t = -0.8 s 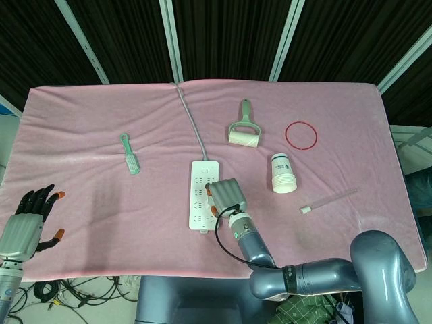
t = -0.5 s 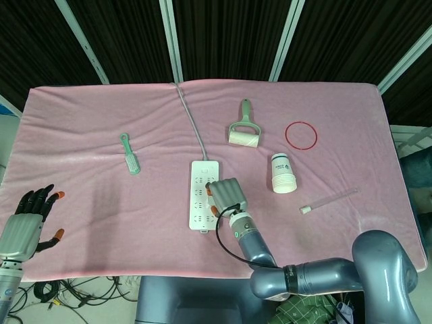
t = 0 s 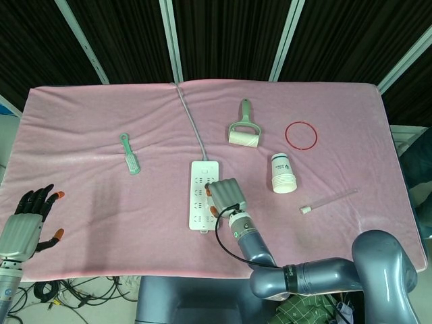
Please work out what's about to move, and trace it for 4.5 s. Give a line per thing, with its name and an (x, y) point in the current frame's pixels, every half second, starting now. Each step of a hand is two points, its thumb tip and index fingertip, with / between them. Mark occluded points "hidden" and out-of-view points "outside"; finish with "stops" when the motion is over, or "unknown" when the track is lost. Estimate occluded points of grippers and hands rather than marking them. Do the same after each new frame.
right robot hand: (212, 207)/(209, 195) (211, 207)/(208, 195) (208, 208)/(204, 195) (208, 208)/(203, 195) (210, 210)/(205, 197) (209, 210)/(204, 197) (209, 210)/(205, 197) (212, 213)/(206, 187) (248, 199)/(243, 154) (318, 206)/(320, 159)

